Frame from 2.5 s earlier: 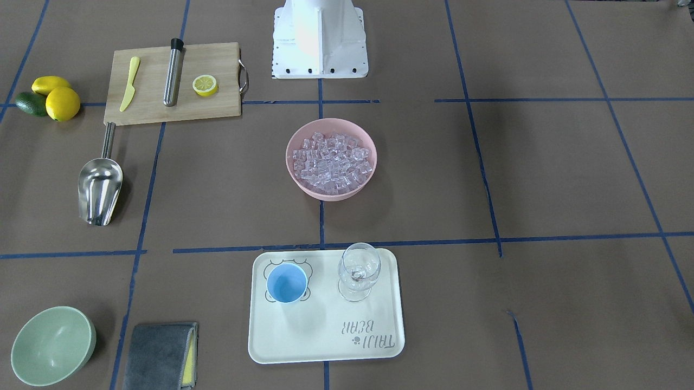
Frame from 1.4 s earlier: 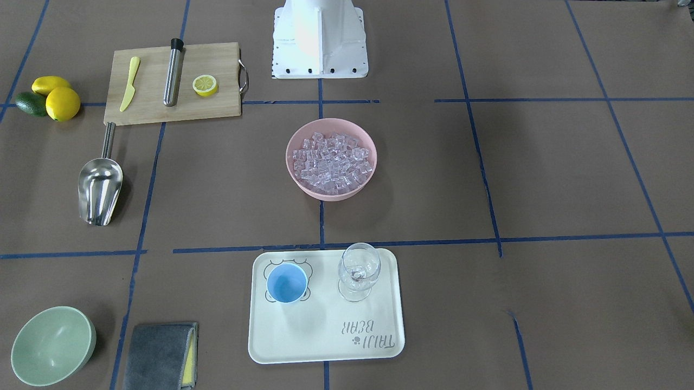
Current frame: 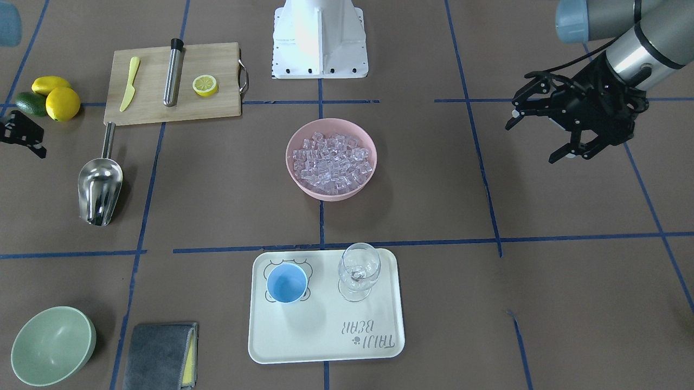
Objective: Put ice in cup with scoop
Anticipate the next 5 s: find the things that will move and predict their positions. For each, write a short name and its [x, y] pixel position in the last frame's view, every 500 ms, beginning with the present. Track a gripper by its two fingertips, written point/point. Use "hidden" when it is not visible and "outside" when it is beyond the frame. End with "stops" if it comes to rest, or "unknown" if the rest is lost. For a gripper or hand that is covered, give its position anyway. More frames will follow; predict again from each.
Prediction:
metal scoop: [101, 182] [101, 182] [101, 182] [101, 182] [101, 182] [100, 182] [85, 179] [68, 176] [76, 177] [83, 178] [101, 175]
robot's left gripper: [551, 160]/[511, 130] [537, 158]/[498, 127] [498, 155]/[466, 119] [443, 165]/[422, 127] [423, 168]/[407, 132] stops
robot's right gripper: [41, 155]/outside [100, 151]/[60, 154] [119, 146]/[82, 146] [128, 143]/[91, 142] [129, 143]/[97, 143] [121, 142]/[109, 142] [115, 134]/[106, 134] [98, 133]/[89, 134] [75, 131]/[65, 133] [70, 138]/[59, 142] [72, 140]/[62, 146]

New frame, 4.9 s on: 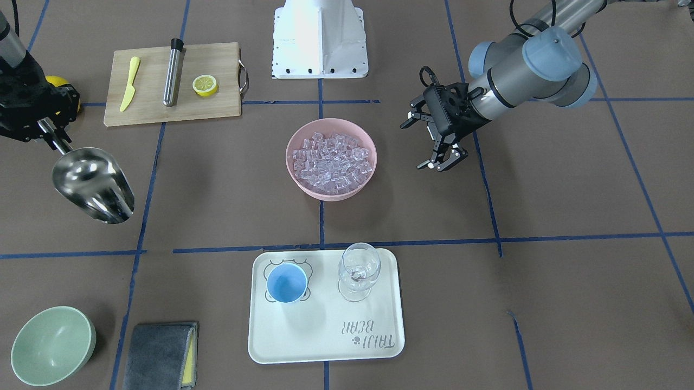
metal scoop: [89, 179] [128, 166] [161, 157] [180, 151] [199, 144] [219, 139] [237, 135] [260, 136] [273, 136] stops
robot's left gripper: [419, 167]/[404, 131] [409, 173]/[398, 138] [395, 177]/[385, 145] [386, 173]/[379, 141] [381, 180]/[373, 149] stops
robot's right gripper: [67, 141]/[56, 146] [84, 133]/[75, 140] [103, 126]/[95, 134] [121, 123]/[115, 131] [138, 118]/[132, 125] [158, 112]/[153, 120] [178, 110]/[173, 118] [204, 108]/[201, 116] [221, 108]/[218, 116] [230, 109]/[227, 117] [231, 107]/[229, 115]

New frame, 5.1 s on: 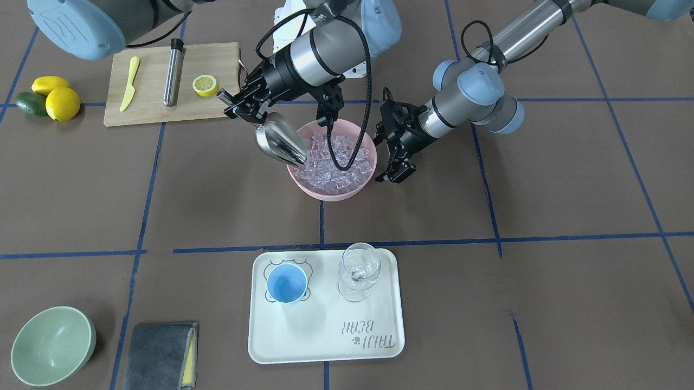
metal scoop: [276, 136] [279, 137] [282, 137] [286, 140] [292, 144] [298, 148] stops
robot's right gripper: [230, 106]/[228, 114] [233, 105]/[231, 113] [238, 106]/[237, 114] [246, 111]/[244, 119] [251, 117]/[250, 124] [255, 126]/[254, 133] [243, 132]/[241, 139] [245, 140]/[243, 146] [242, 141]/[240, 148] [247, 144]/[245, 151] [249, 147]/[248, 153]

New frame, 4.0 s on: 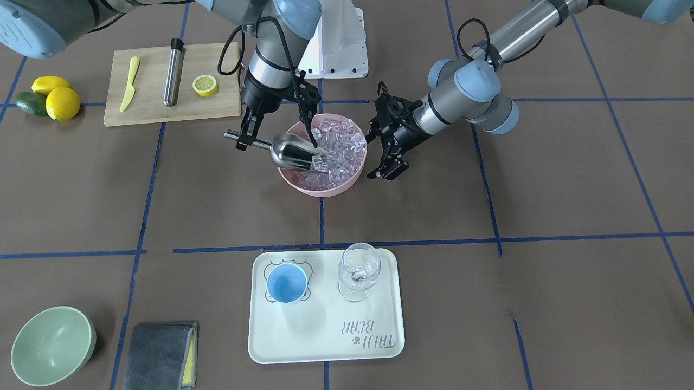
metal scoop: [292, 151] [294, 151] [297, 151] [299, 151] [299, 152] [294, 154] [282, 157] [268, 162] [245, 179] [235, 195] [229, 212]
clear ice cubes: [324, 163] [326, 161] [329, 159] [329, 158] [327, 156] [308, 158] [283, 161] [269, 166] [243, 184] [233, 199] [227, 213]
robot's left gripper: [369, 177]/[362, 146] [370, 178]/[363, 147] [370, 178]/[363, 147] [370, 178]/[362, 147] [370, 179]/[363, 147] [371, 180]/[364, 148] [388, 184]/[379, 153] [410, 189]/[399, 157] [466, 201]/[446, 169] [565, 209]/[530, 178] [642, 196]/[596, 169]
robot's right gripper: [242, 142]/[240, 148] [247, 144]/[245, 151] [249, 147]/[248, 154] [252, 149]/[250, 156] [254, 151]/[252, 158] [247, 156]/[245, 163] [239, 157]/[236, 165] [227, 159]/[223, 167] [198, 168]/[192, 177] [185, 173]/[177, 180] [184, 178]/[175, 185]

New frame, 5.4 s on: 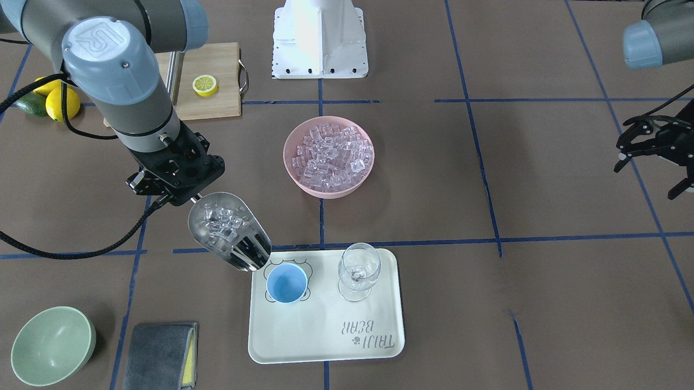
metal scoop: [223, 225] [231, 231] [238, 235] [244, 234] [249, 233] [255, 230] [256, 225] [223, 223] [189, 222] [133, 208] [91, 188]
clear ice cubes: [222, 225] [230, 229] [238, 233] [245, 238] [253, 242] [267, 256] [291, 287] stops
robot's right gripper: [193, 186]/[184, 193] [205, 191]/[195, 197] [214, 177]/[204, 183] [219, 173]/[209, 178] [222, 164]/[212, 168] [231, 161]/[220, 166] [233, 152]/[222, 157] [230, 152]/[219, 157] [191, 157]/[180, 161] [107, 141]/[94, 144] [70, 114]/[58, 115]

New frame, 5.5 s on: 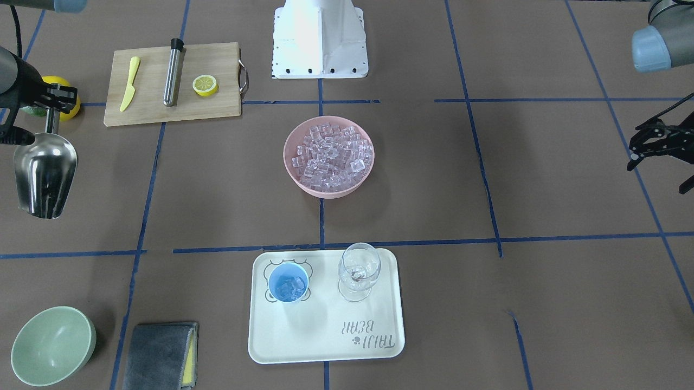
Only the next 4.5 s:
metal scoop: [46, 167] [53, 168] [67, 171] [78, 173] stops
robot's left gripper: [677, 189]/[630, 169] [682, 192]/[633, 173] [692, 197]/[641, 178] [692, 198]/[641, 180] [692, 198]/[641, 180] [691, 197]/[641, 179] outside/[646, 169] outside/[679, 147] outside outside
robot's right gripper: [64, 111]/[53, 110] [75, 119]/[65, 119] [94, 129]/[85, 128] [100, 131]/[90, 130] [108, 131]/[83, 130] [91, 141]/[50, 142] [26, 145]/outside outside outside outside

